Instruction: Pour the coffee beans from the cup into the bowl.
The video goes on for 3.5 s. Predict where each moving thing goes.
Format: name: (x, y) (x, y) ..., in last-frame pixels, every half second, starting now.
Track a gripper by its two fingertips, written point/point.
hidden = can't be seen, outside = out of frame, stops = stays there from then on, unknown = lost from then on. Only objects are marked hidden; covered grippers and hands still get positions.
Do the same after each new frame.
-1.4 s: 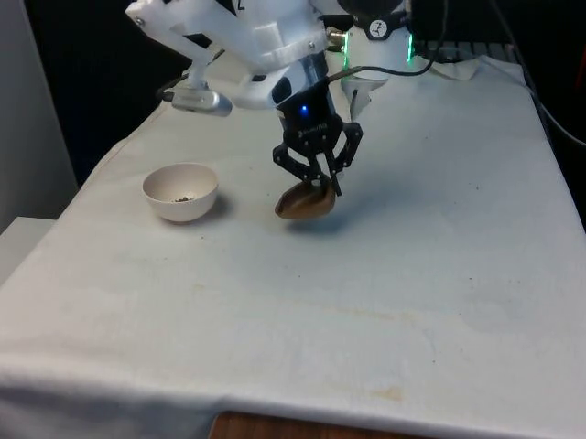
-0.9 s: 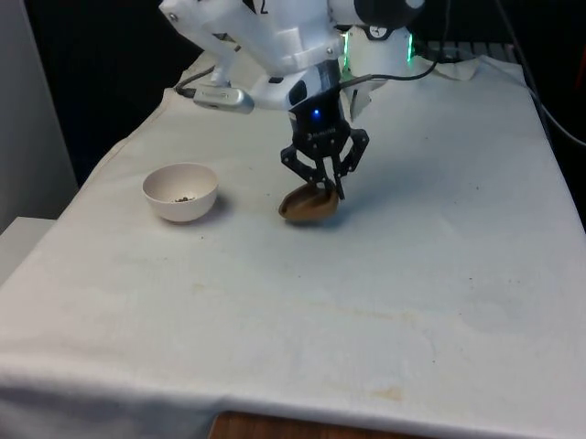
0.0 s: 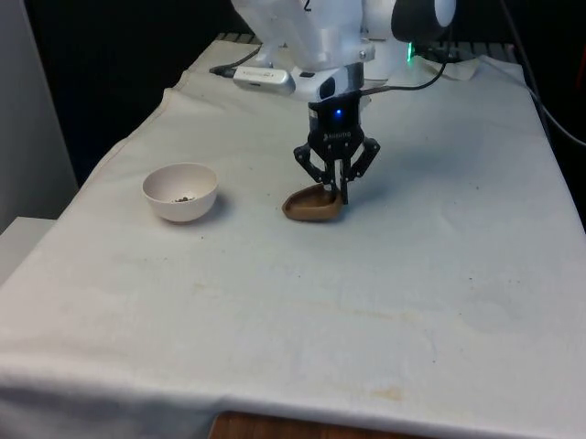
brown wooden cup: (313, 203) (318, 203) (328, 205) (332, 206) stops
black robot gripper: (333, 201)/(345, 203) (340, 202)/(350, 204) (349, 204)/(360, 207) (353, 205)/(364, 208) (350, 206)/(368, 207) (335, 204)/(383, 201) (331, 202)/(387, 198) (326, 190)/(384, 187)

